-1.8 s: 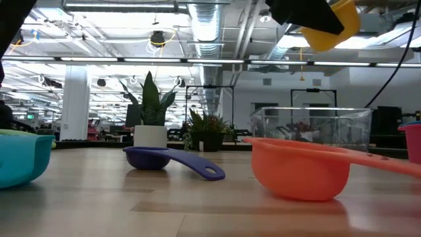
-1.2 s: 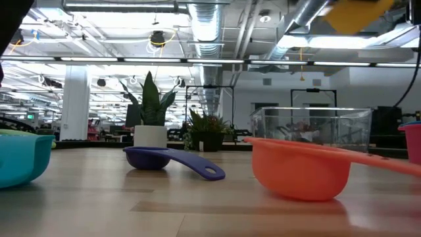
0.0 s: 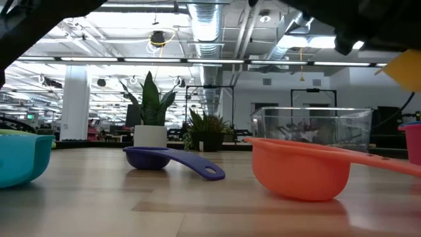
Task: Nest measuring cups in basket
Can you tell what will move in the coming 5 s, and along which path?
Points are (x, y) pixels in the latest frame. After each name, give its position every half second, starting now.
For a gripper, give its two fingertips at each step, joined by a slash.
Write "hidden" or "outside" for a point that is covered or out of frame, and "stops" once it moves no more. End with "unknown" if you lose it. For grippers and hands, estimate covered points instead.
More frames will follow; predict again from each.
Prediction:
yellow measuring cup: (409, 70) (409, 81) (412, 83) (414, 81) (415, 77) (416, 71) (414, 70) (412, 79) (416, 111) (417, 124) (417, 124)
robot's left gripper: outside outside outside outside outside outside outside outside outside outside (287, 83)/(285, 83)

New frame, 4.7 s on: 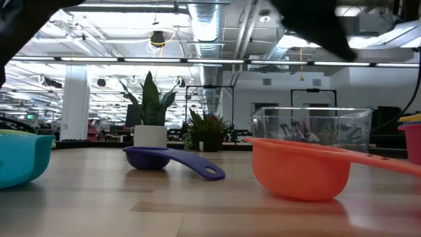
robot's left gripper: (355, 61)/(356, 61) (267, 85)/(263, 84) (223, 77)/(218, 77) (200, 36)/(195, 34) (172, 36)/(167, 35) (175, 40)/(171, 40) (233, 31)/(229, 29) (326, 53)/(326, 53) outside outside outside
robot's right gripper: outside (376, 35)/(376, 42) outside outside outside outside outside outside outside outside outside

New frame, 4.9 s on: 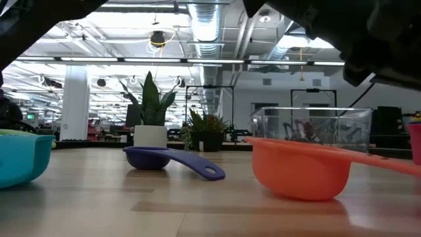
yellow measuring cup: (420, 122) (420, 122) (420, 122) (413, 126) (358, 130) (318, 131) (314, 131) stops
pink measuring cup: (420, 144) (420, 144) (420, 144) (412, 146) (357, 148) (316, 148) (312, 147) stops
blue measuring cup: (420, 132) (420, 132) (420, 132) (412, 134) (357, 137) (317, 138) (312, 138) stops
robot's left gripper: outside (399, 113)/(399, 113) (296, 70)/(296, 70) (217, 28)/(217, 28) (215, 28)/(215, 28) (215, 28)/(215, 28) (204, 19)/(204, 19) (104, 60)/(104, 60) (11, 53)/(11, 53) outside outside
robot's right gripper: outside outside outside outside (397, 144)/(397, 144) (351, 130)/(351, 130) (390, 59)/(391, 60) outside outside outside (420, 53)/(420, 56)

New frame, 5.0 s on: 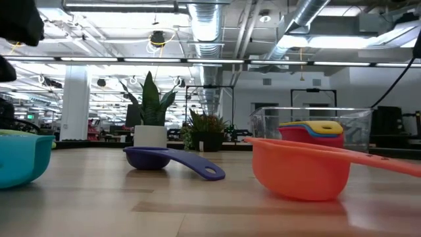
green measuring cup: (14, 143) (25, 127) (101, 91) (256, 48) (318, 86) (319, 95) (317, 104) (320, 123) (321, 127) stops
robot's left gripper: outside outside (121, 49)/(121, 49) (255, 56)/(255, 56) (303, 99)/(303, 99) (300, 106)/(299, 106) (301, 105)/(296, 108) (297, 106)/(288, 112) (189, 101)/(182, 99) (40, 91)/(15, 82) (156, 73)/(144, 66)
robot's right gripper: (420, 53)/(420, 56) (420, 53)/(420, 56) (420, 58)/(420, 61) outside outside outside outside outside outside outside outside

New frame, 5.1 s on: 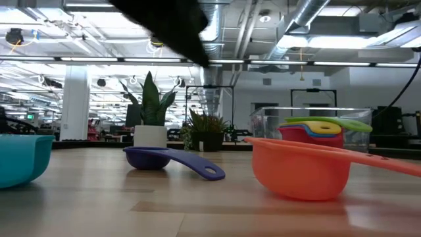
teal measuring cup: (17, 159) (17, 159) (17, 159) (17, 159) (17, 159) (17, 159) (15, 149) (13, 137) (109, 101) (204, 65) (276, 49)
robot's left gripper: (209, 67)/(203, 60) (171, 105)/(163, 101) (57, 83)/(33, 80) (25, 105)/outside (45, 103)/(22, 99) (57, 119)/(36, 114) (53, 117)/(32, 112) (35, 158)/(9, 159) (40, 171)/(35, 172) (241, 30)/(241, 30) (298, 68)/(298, 68)
robot's right gripper: outside outside outside/(417, 0) outside outside (377, 3)/(377, 7) (377, 4)/(378, 7) (378, 3)/(378, 6) (383, 4)/(382, 7) outside/(384, 3) outside

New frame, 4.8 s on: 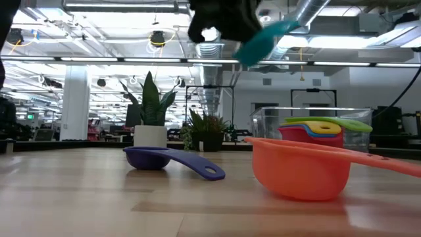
yellow measuring cup: (314, 131) (328, 133) (341, 135) (344, 135) (344, 135) (344, 135) (344, 135) (344, 135) (344, 135) (341, 134) (307, 133)
pink measuring cup: (312, 147) (323, 146) (335, 146) (337, 145) (337, 145) (337, 145) (337, 145) (337, 145) (337, 145) (333, 145) (299, 144)
blue measuring cup: (312, 138) (326, 138) (339, 139) (342, 139) (342, 139) (342, 139) (342, 139) (342, 139) (342, 139) (338, 138) (305, 137)
green measuring cup: (321, 127) (333, 128) (344, 129) (347, 130) (347, 130) (347, 130) (347, 130) (347, 130) (347, 130) (343, 130) (309, 129)
teal measuring cup: (262, 43) (298, 57) (335, 71) (347, 90) (350, 106) (349, 116) (349, 120) (348, 125) (348, 125) (344, 126) (310, 124)
robot's left gripper: (271, 46)/(271, 46) (329, 94)/(329, 94) (341, 82)/(341, 82) (344, 89)/(344, 89) (343, 102)/(343, 104) (343, 101)/(343, 104) (341, 109)/(341, 111) (336, 113)/(336, 113) (337, 112)/(337, 112) (343, 128)/(343, 128) (303, 141)/(303, 141)

